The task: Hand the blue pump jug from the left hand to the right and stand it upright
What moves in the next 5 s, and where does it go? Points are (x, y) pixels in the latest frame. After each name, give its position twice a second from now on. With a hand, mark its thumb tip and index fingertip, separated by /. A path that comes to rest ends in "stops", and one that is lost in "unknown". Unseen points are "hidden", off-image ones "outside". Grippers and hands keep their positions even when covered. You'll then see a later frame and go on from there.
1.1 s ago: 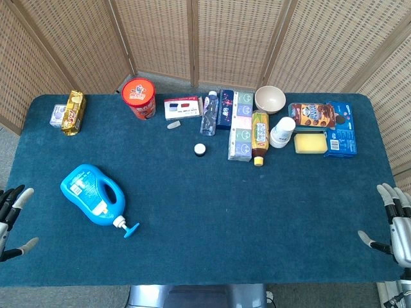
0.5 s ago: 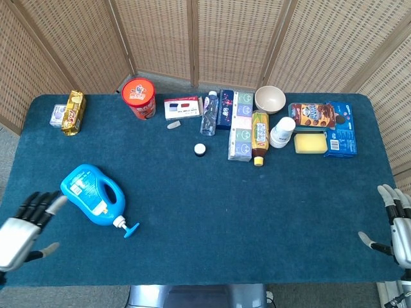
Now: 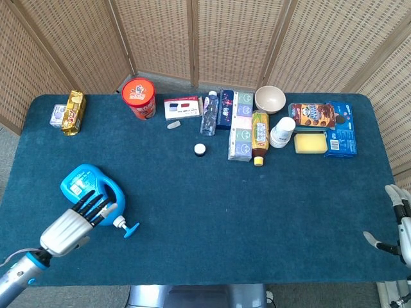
blue pump jug: (95, 196) (95, 196) (94, 196) (95, 196) (107, 197) (127, 204) (163, 208) (200, 211) (219, 214) (231, 215) (236, 217)
left robot hand: (89, 239)/(116, 205) (112, 232)/(138, 208) (122, 231)/(141, 210) (122, 231)/(134, 215) (124, 232)/(137, 214) (133, 239)/(145, 223) (160, 241)/(176, 224) (192, 242)/(211, 224) (213, 244)/(231, 225) (229, 244)/(244, 225) (238, 244)/(252, 225)
right robot hand: (364, 232)/(386, 186) (367, 232)/(390, 186) (368, 231)/(392, 185) (366, 231)/(390, 185) (360, 232)/(382, 185) (337, 228)/(354, 181) (317, 214)/(329, 166) (297, 207)/(304, 157) (280, 206)/(284, 154) (268, 202)/(273, 151) (257, 200)/(261, 149)

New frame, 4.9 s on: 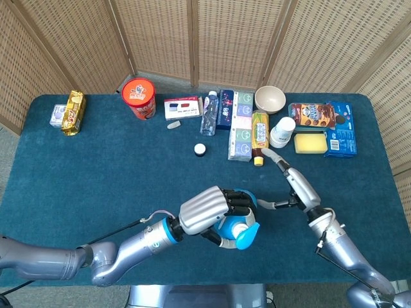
blue pump jug: (236, 217) (238, 216) (242, 217) (243, 215) (242, 215) (243, 215) (246, 214) (246, 214) (246, 213) (250, 210) (260, 205)
left robot hand: (237, 244)/(252, 225) (243, 244)/(256, 225) (250, 245)/(261, 226) (252, 243)/(262, 225) (250, 244)/(261, 225) (247, 246)/(263, 225) (236, 245)/(271, 215) (232, 245)/(275, 203) (235, 236)/(268, 193) (215, 232)/(248, 183) (179, 217)/(204, 164)
right robot hand: (257, 201)/(262, 150) (254, 200)/(256, 149) (250, 203)/(248, 150) (250, 202)/(243, 151) (251, 201)/(242, 185) (252, 201)/(244, 186) (255, 201)/(249, 183) (256, 202)/(249, 183) (258, 203)/(254, 180) (263, 201)/(258, 181) (272, 195)/(269, 179)

